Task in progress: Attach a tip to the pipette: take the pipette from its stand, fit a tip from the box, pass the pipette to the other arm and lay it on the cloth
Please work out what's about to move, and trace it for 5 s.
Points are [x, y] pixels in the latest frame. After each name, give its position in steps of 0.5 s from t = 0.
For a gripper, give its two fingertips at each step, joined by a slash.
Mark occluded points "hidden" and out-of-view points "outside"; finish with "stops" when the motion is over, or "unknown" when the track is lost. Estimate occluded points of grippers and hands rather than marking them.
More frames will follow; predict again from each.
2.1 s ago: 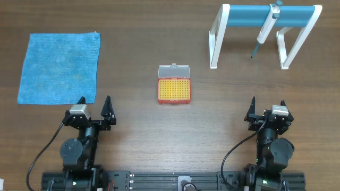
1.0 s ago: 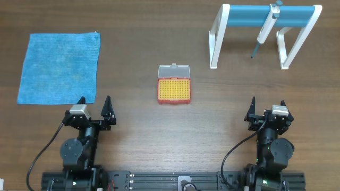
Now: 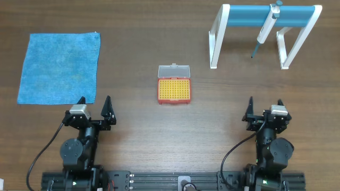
white and blue pipette: [268, 27] [268, 27] [268, 27] [269, 26] [249, 38] [215, 58] [186, 69] [176, 67] [178, 68] [177, 71] [177, 71]
robot's right gripper: [250, 98]/[276, 100] [255, 49]/[280, 50] [254, 32]/[277, 33] [262, 31]/[267, 31] [265, 29]/[268, 29] [225, 43]/[229, 42] [172, 68]/[175, 66] [170, 70]/[173, 68] [172, 75]/[174, 73] stops

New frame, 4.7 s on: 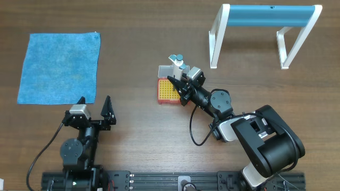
yellow pipette tip: [173, 91] [173, 91] [173, 91] [173, 91] [174, 91] [176, 94] [180, 100] [184, 106] [178, 109] [176, 112] [170, 117]
robot's left gripper: [84, 95]/[107, 95] [84, 95]/[107, 95] [84, 95]/[107, 95] [84, 95]/[107, 95] [84, 95]/[107, 95] [84, 95]/[107, 95] [84, 95]/[107, 95] [84, 95]/[107, 95] [113, 99]/[120, 99] [115, 82]/[111, 85] [169, 46]/[168, 52]
robot's right gripper: [171, 75]/[173, 73] [171, 76]/[172, 74] [170, 75]/[172, 73] [170, 75]/[172, 73] [170, 76]/[172, 74] [170, 76]/[172, 73] [172, 74]/[174, 71] [175, 82]/[177, 79] [174, 79]/[176, 77] [174, 80]/[176, 79] [169, 83]/[170, 81]

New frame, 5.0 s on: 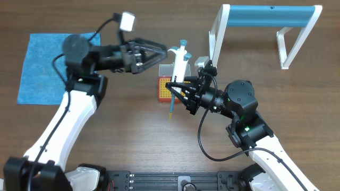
white and blue pipette: [179, 72] [178, 72] [176, 76] [109, 99] [67, 74] [50, 59] [55, 57] stops
yellow pipette tip: [170, 117] [167, 120] [164, 129] [125, 136] hidden hidden hidden hidden hidden [46, 92] [46, 92]
robot's left gripper: [169, 46]/[168, 52] [188, 63]/[186, 70] [183, 61]/[183, 62] [110, 92]/[112, 89] [44, 51]/[48, 49] [51, 50]/[55, 50] [60, 41]/[64, 42] [54, 45]/[74, 48] [17, 8]/[51, 7] [63, 132]/[90, 128] [92, 119]/[113, 114]
robot's right gripper: [169, 83]/[170, 81] [167, 84]/[169, 83] [165, 94]/[172, 83] [209, 92]/[224, 99] [245, 75]/[270, 83] [232, 78]/[254, 90] [231, 77]/[253, 91] [231, 77]/[253, 91] [250, 61]/[280, 66] [268, 122]/[307, 124] [257, 134]/[291, 133]

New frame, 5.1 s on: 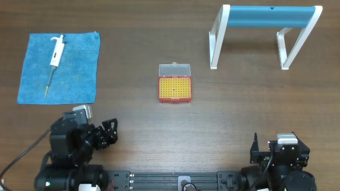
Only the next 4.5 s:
robot's left gripper: [95, 122]/[115, 117] [92, 120]/[115, 115] [76, 95]/[104, 93] [78, 94]/[108, 95] stops
robot's right gripper: [257, 134]/[291, 133] [257, 134]/[291, 133] [257, 134]/[291, 133] [257, 134]/[291, 133] [257, 128]/[291, 127] [241, 98]/[269, 96] stops

